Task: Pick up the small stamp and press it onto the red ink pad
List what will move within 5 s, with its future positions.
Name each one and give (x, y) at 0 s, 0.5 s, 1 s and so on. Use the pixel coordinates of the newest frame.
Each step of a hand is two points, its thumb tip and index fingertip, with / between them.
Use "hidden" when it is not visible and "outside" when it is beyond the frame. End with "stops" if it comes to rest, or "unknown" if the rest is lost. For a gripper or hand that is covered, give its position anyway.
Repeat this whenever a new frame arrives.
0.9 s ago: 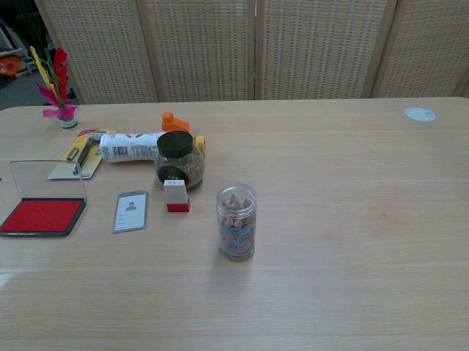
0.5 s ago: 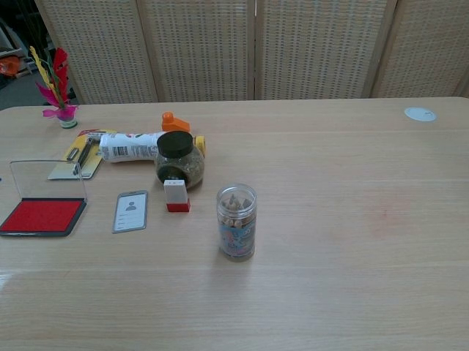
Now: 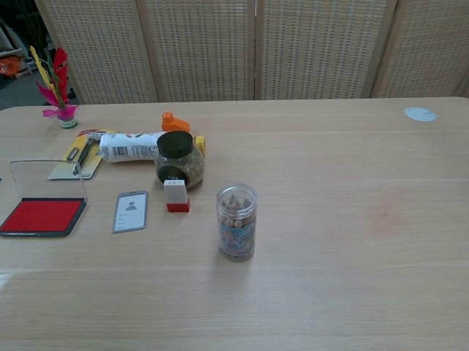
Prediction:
small white and red stamp: (177, 196) (177, 196) (177, 196) (177, 196) (177, 196) (177, 196) (176, 191) (133, 173) (38, 180) (9, 196) (20, 198)
five-fingered robot hand: outside outside (124, 182)/(146, 155) (162, 189)/(174, 175) (169, 190)/(179, 180) (172, 191)/(180, 182) (170, 185)/(178, 176) (125, 167)/(134, 157) (28, 173)/(37, 165) (1, 188)/(5, 180) (7, 191)/(18, 183)

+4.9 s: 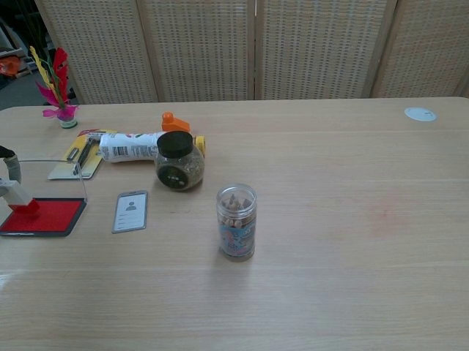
small white and red stamp: (19, 197) (25, 203) (28, 204) (27, 205) (26, 206) (26, 189) (55, 198) (81, 217) (86, 226) stops
five-fingered robot hand: (6, 190)/(16, 182) (13, 196)/(23, 188) (19, 199)/(29, 190) (18, 201)/(28, 193) (17, 204)/(27, 196) (15, 185)/(26, 177) (45, 195)/(58, 186) (71, 214)/(82, 206) (76, 224)/(85, 215) (77, 225)/(88, 216) (71, 223)/(86, 209)

